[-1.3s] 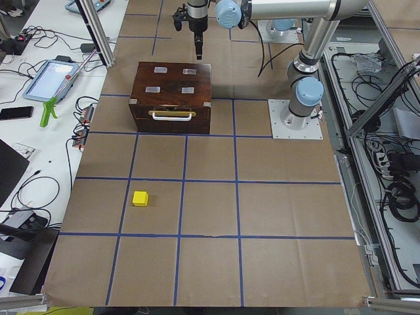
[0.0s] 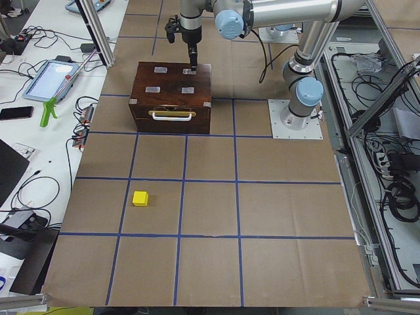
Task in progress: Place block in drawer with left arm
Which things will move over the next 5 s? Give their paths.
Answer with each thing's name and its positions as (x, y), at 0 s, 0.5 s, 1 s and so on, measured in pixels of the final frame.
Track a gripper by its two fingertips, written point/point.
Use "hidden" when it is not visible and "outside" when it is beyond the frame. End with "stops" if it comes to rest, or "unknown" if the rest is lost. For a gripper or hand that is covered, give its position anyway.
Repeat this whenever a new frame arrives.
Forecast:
wooden drawer with white handle: (171, 102) (171, 102) (171, 102) (171, 102) (171, 102) (171, 102) (171, 102) (171, 103) (171, 104) (171, 107) (170, 113)
robot's left gripper: (194, 71)/(192, 57) (188, 96)/(188, 81) (176, 115)/(180, 98) (171, 122)/(175, 103) (171, 128)/(173, 108) (172, 131)/(173, 111) (172, 133)/(173, 114) (170, 137)/(171, 118) (169, 139)/(171, 120) (167, 143)/(168, 124) (165, 151)/(166, 132)

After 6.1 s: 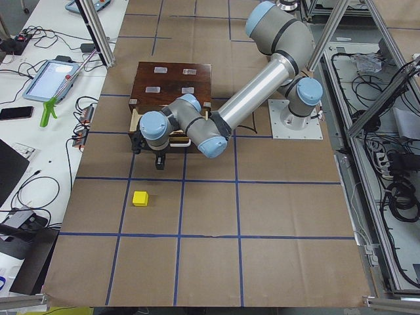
yellow block: (140, 199) (140, 199) (140, 199) (140, 199) (140, 199) (140, 199) (140, 201) (145, 194) (153, 182) (160, 169) (168, 146)
robot's left gripper: (163, 165)/(164, 145) (161, 168)/(163, 148) (159, 169)/(161, 149) (139, 184)/(143, 163) (127, 199)/(132, 178) (132, 206)/(136, 186) (138, 211)/(141, 192) (136, 207)/(138, 195) (139, 198)/(142, 185) (158, 178)/(159, 166) (168, 155)/(169, 143)

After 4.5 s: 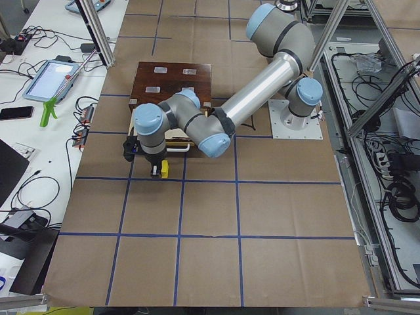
yellow block: (161, 169) (169, 144) (171, 117) (174, 109) (175, 115) (175, 119) (176, 120) stops
robot's left gripper: (159, 177)/(160, 164) (168, 153)/(169, 142) (169, 120)/(170, 110) (173, 114)/(174, 104) (174, 122)/(175, 112) (174, 125)/(175, 115) (173, 126)/(174, 113) (170, 125)/(172, 108) (171, 114)/(171, 97) (172, 90)/(169, 74) (181, 65)/(180, 51)

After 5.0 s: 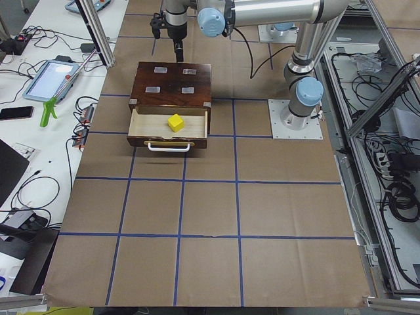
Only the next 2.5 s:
robot's left gripper: (181, 66)/(179, 52) (196, 59)/(197, 46) (201, 61)/(203, 48) stops

